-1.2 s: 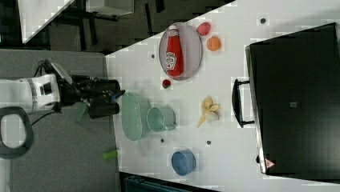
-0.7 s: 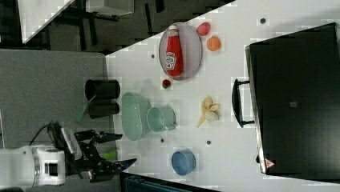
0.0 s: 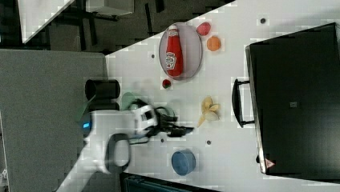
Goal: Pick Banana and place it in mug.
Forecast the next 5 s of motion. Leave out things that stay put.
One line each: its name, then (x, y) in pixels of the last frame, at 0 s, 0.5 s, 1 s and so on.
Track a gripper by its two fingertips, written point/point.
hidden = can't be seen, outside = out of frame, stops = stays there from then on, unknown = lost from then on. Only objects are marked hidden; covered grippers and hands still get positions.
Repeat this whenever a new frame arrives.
peeled yellow toy banana: (209, 111) (209, 111) (208, 113) (207, 112) (191, 108) (158, 108) (131, 113) (127, 119) (142, 122) (152, 122) (156, 119)
black robot gripper: (194, 129)/(178, 119) (203, 120)/(187, 115) (210, 117)/(198, 115) (210, 117)/(205, 115) (194, 113)/(188, 111) (162, 116)/(155, 113) (135, 121)/(128, 118) (130, 126)/(124, 124) (143, 128)/(138, 125) (151, 128)/(144, 124) (153, 128)/(143, 120)

